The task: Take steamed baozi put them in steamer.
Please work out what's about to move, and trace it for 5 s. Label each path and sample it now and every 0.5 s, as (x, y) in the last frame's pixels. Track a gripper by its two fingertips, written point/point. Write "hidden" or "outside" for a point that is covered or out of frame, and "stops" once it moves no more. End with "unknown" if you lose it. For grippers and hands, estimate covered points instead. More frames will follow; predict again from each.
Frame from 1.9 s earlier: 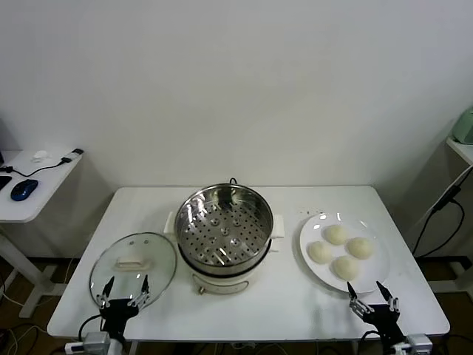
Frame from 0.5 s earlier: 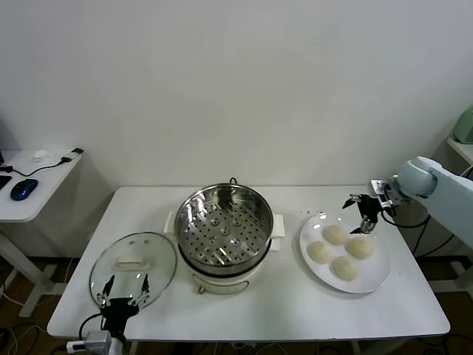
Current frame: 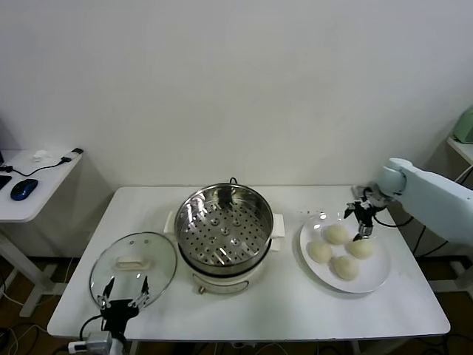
white baozi: (336, 234) (336, 234) (333, 231) (282, 183) (232, 195) (225, 206) (227, 209) stops
robot's right gripper: (345, 221)/(352, 243) (337, 224)/(342, 245) (332, 217)/(336, 233) (263, 167)/(275, 184) (220, 196)/(240, 203) (216, 206)/(235, 210) (215, 208)/(239, 212) (222, 186)/(249, 196) (305, 188)/(323, 211) (327, 230)/(335, 255) (322, 238)/(327, 263)

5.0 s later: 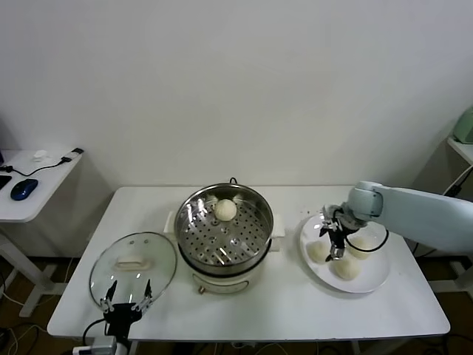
white baozi: (320, 251) (319, 250) (319, 220) (237, 188) (211, 212) (201, 223) (201, 227) stops
robot's right gripper: (322, 238)/(327, 263) (321, 242)/(324, 259) (314, 196)/(317, 214) (234, 182)/(235, 203) (207, 208)/(207, 227) (207, 218)/(207, 238) (218, 199)/(222, 225) (320, 201)/(329, 228) (353, 241)/(361, 269) (350, 254)/(356, 280) (345, 257)/(349, 279)

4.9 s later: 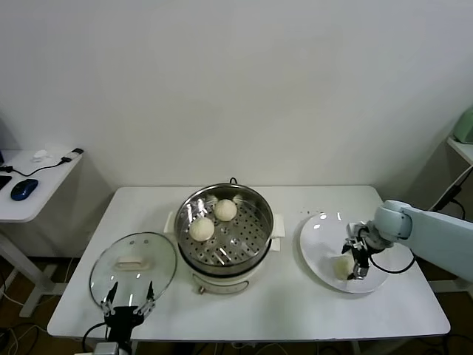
white baozi: (344, 267) (333, 229) (292, 199) (243, 217) (227, 244) (225, 249) (222, 253) stops
white baozi: hidden hidden (360, 248) (360, 248) (360, 248) (360, 248) (360, 248) (360, 248) (360, 248) (360, 248) (357, 233)
robot's right gripper: (345, 255)/(349, 280) (341, 240)/(346, 261) (280, 176)/(293, 197) (224, 222)/(248, 232) (215, 249)/(240, 254) (210, 244)/(241, 250) (263, 189)/(289, 203) (346, 197)/(361, 221) (363, 225)/(373, 249) (360, 234)/(368, 258) (360, 236)/(366, 255)

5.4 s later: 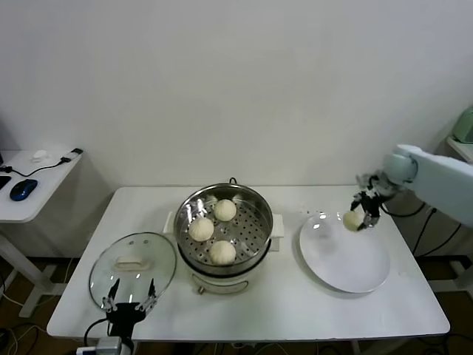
white baozi: (354, 220) (287, 183) (260, 208) (249, 226) stops
robot's left gripper: (118, 281)/(151, 280) (120, 279)/(154, 277) (119, 281)/(153, 280) (118, 280)/(152, 279) (116, 279)/(150, 278) (115, 278)/(149, 276) (108, 268)/(143, 266) (106, 259)/(141, 257) (95, 257)/(132, 257) (100, 259)/(127, 270) (113, 256)/(129, 270)
robot's right gripper: (352, 209)/(358, 229) (285, 174)/(291, 197) (252, 205)/(256, 227) (252, 217)/(254, 238) (249, 211)/(252, 237) (238, 171)/(236, 196) (287, 119)/(269, 138) (346, 163)/(321, 174) (357, 236)/(331, 240) (358, 260)/(332, 262) (361, 266)/(334, 267)

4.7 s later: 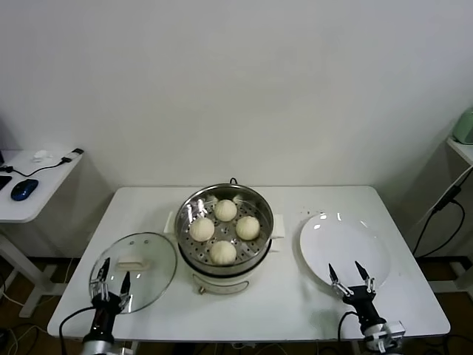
glass lid with white handle: (133, 272) (133, 272) (133, 272) (133, 272) (133, 272) (125, 264) (111, 249) (126, 230) (159, 220) (199, 223) (221, 223)
robot's left gripper: (107, 260)/(128, 273) (115, 253)/(128, 268) (117, 250)/(127, 265) (119, 247)/(127, 261) (123, 254)/(126, 258) (123, 254)/(123, 255) (101, 239)/(102, 240) (99, 207)/(101, 208) (140, 199)/(142, 201) (186, 201)/(187, 202) (210, 199)/(211, 200)
robot's right gripper: (358, 264)/(332, 265) (362, 267)/(335, 268) (361, 268)/(334, 269) (359, 270)/(332, 271) (356, 270)/(328, 272) (356, 269)/(329, 271) (361, 265)/(333, 266) (363, 264)/(335, 265) (360, 265)/(332, 267) (363, 268)/(334, 270) (368, 268)/(339, 269)

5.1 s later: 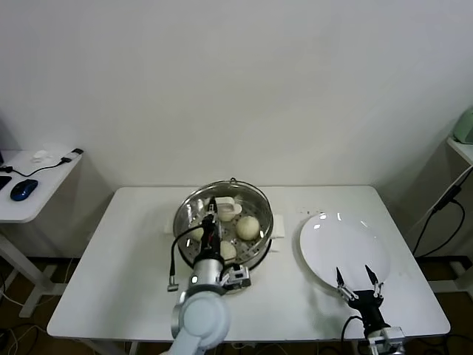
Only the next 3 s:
robot's left gripper: (212, 199)/(212, 201) (215, 202)/(216, 204) (218, 204)/(218, 206) (215, 198)/(218, 211) (202, 192)/(212, 213) (116, 196)/(150, 210) (93, 244)/(127, 246)
robot's right gripper: (368, 268)/(339, 269) (369, 269)/(340, 269) (369, 268)/(340, 269) (366, 267)/(336, 269) (364, 268)/(335, 269) (367, 263)/(338, 263) (368, 261)/(339, 260)

